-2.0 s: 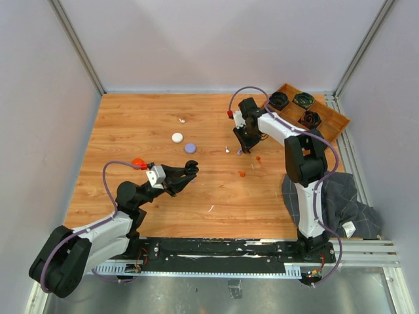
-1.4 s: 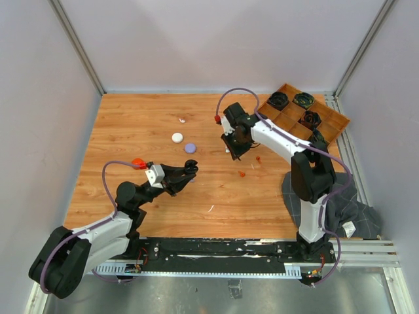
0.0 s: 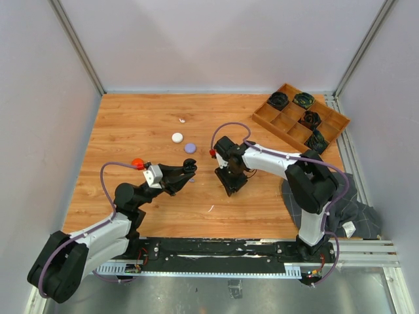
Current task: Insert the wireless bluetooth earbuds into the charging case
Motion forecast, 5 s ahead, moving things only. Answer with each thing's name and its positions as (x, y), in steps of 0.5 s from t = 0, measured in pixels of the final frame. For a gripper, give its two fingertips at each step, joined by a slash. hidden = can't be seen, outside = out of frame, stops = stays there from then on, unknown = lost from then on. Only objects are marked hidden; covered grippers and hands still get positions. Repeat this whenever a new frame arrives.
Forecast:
black earbud: hidden (234, 191) (234, 191) (233, 191) hidden hidden (197, 159) (195, 161) hidden hidden hidden
robot's right gripper: (229, 195)/(235, 191) (230, 188)/(235, 185) (231, 189)/(235, 187) (231, 188)/(234, 186) (229, 172)/(232, 170) (220, 149)/(222, 146) (200, 156)/(202, 152) (192, 165)/(193, 161) (188, 166)/(189, 162) (187, 168)/(187, 164) (188, 170)/(189, 166)

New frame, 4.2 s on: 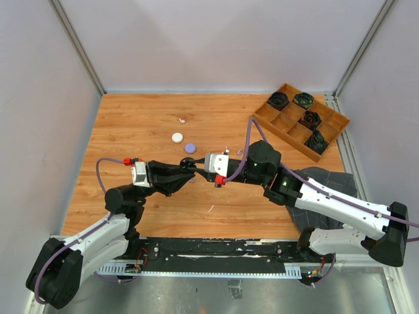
black charging case: (188, 165) (187, 165) (187, 165) (187, 165) (188, 164) (188, 164) (188, 165) (192, 169) stops
robot's left gripper: (193, 167)/(194, 173) (192, 167)/(194, 173) (192, 168)/(193, 173) (192, 167)/(193, 173) (192, 165)/(194, 171) (192, 165)/(194, 171) (192, 167)/(194, 173) (196, 171)/(197, 177) (199, 173)/(200, 179) (200, 167)/(202, 172) (197, 172)/(200, 173)
robot's right gripper: (188, 167)/(188, 163) (187, 169)/(187, 164) (189, 171)/(189, 166) (190, 180)/(191, 165) (194, 173)/(204, 148) (190, 169)/(203, 145) (194, 166)/(207, 142) (203, 177)/(211, 150) (196, 190)/(198, 163) (198, 189)/(200, 162) (215, 181)/(227, 158)

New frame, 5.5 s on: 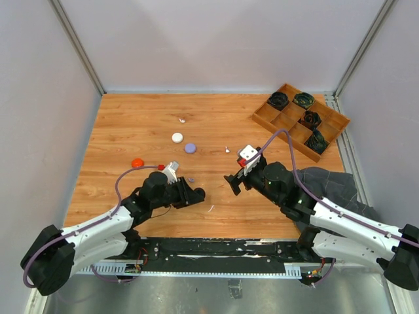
black charging case: (199, 194) (198, 201) (198, 206) stops
orange charging case: (137, 163) (137, 163) (137, 163) hidden hidden (137, 163) (140, 164) (154, 166) (176, 164) (193, 158) (199, 154)
robot's left gripper: (200, 199)/(203, 198) (199, 212)/(206, 210) (173, 205)/(192, 199) (143, 176)/(163, 165) (126, 171)/(145, 160) (129, 168)/(144, 161) (133, 164)/(143, 159) (146, 169)/(155, 162) (174, 165)/(180, 157) (193, 158)/(196, 150) (198, 154)/(199, 145)
robot's right gripper: (225, 175)/(243, 157) (226, 174)/(245, 156) (226, 173)/(245, 156) (225, 175)/(244, 157) (227, 173)/(245, 156) (227, 174)/(246, 157) (227, 174)/(246, 157) (223, 178)/(241, 160) (216, 182)/(231, 162) (205, 169)/(221, 151) (199, 157)/(215, 143)

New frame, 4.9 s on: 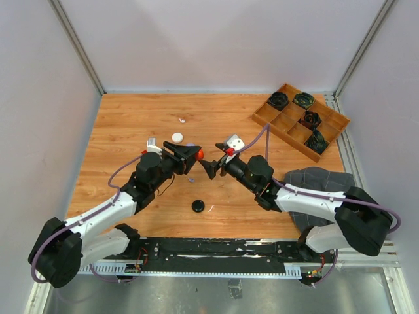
orange charging case: (198, 154) (201, 153) (205, 150) (208, 149) (214, 152) (218, 164) (220, 176) (217, 181) (214, 181) (212, 180) (210, 179)
robot's left gripper: (198, 155)/(199, 146) (201, 154)/(201, 144) (204, 153)/(204, 143) (202, 155)/(202, 143) (196, 154)/(205, 153) (203, 162)/(211, 178) (214, 172)/(216, 185) (217, 178)/(217, 189) (218, 181)/(218, 188) (214, 179)/(215, 185) (211, 176)/(212, 183)
robot's right gripper: (199, 159)/(215, 144) (199, 155)/(213, 143) (200, 152)/(208, 146) (204, 150)/(208, 146) (212, 157)/(215, 152) (219, 169)/(221, 163) (222, 182)/(222, 176) (219, 185)/(219, 179) (218, 185)/(217, 179) (222, 190)/(221, 171) (219, 186)/(219, 172)

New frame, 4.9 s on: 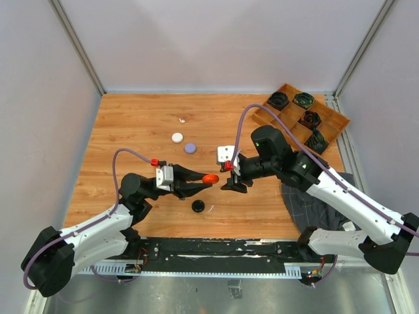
orange charging case: (210, 179) (210, 178) (211, 178) (213, 176) (212, 179) (211, 177) (210, 175) (210, 177) (210, 179) (204, 171) (198, 166)
robot's left gripper: (211, 177)/(212, 184) (211, 176)/(212, 182) (212, 177)/(213, 183) (213, 176)/(214, 186) (214, 178)/(214, 186) (213, 177)/(214, 182) (210, 174)/(212, 180) (210, 176)/(211, 182) (211, 181)/(212, 187) (204, 174)/(207, 178) (198, 170)/(201, 173)
robot's right gripper: (221, 188)/(220, 172) (216, 183)/(215, 171) (215, 182)/(215, 176) (218, 180)/(217, 175) (217, 184)/(217, 178) (216, 182)/(216, 175) (213, 181)/(214, 163) (212, 178)/(214, 161) (213, 175)/(216, 157) (220, 162)/(228, 147) (236, 162)/(248, 155)

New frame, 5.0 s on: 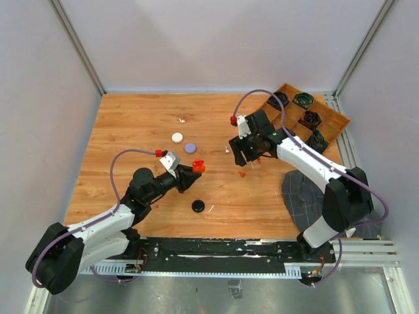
orange charging case: (198, 166) (199, 169) (201, 172) (202, 174) (202, 175) (201, 170) (198, 167) (198, 160) (200, 154) (202, 153) (202, 151)
robot's left gripper: (198, 170)/(201, 173) (198, 173)/(201, 176) (200, 176)/(202, 179) (201, 177)/(203, 181) (202, 179)/(204, 183) (200, 174)/(202, 178) (197, 170)/(200, 174) (197, 162)/(200, 167) (200, 155)/(203, 160) (203, 154)/(206, 160) (203, 153)/(206, 158)
robot's right gripper: (236, 162)/(248, 155) (252, 156)/(262, 152) (254, 158)/(261, 155) (255, 161)/(260, 157) (257, 160)/(261, 157) (253, 161)/(255, 160) (242, 144)/(245, 142) (228, 142)/(231, 139) (215, 149)/(218, 146) (208, 147)/(211, 144) (204, 150)/(207, 148)

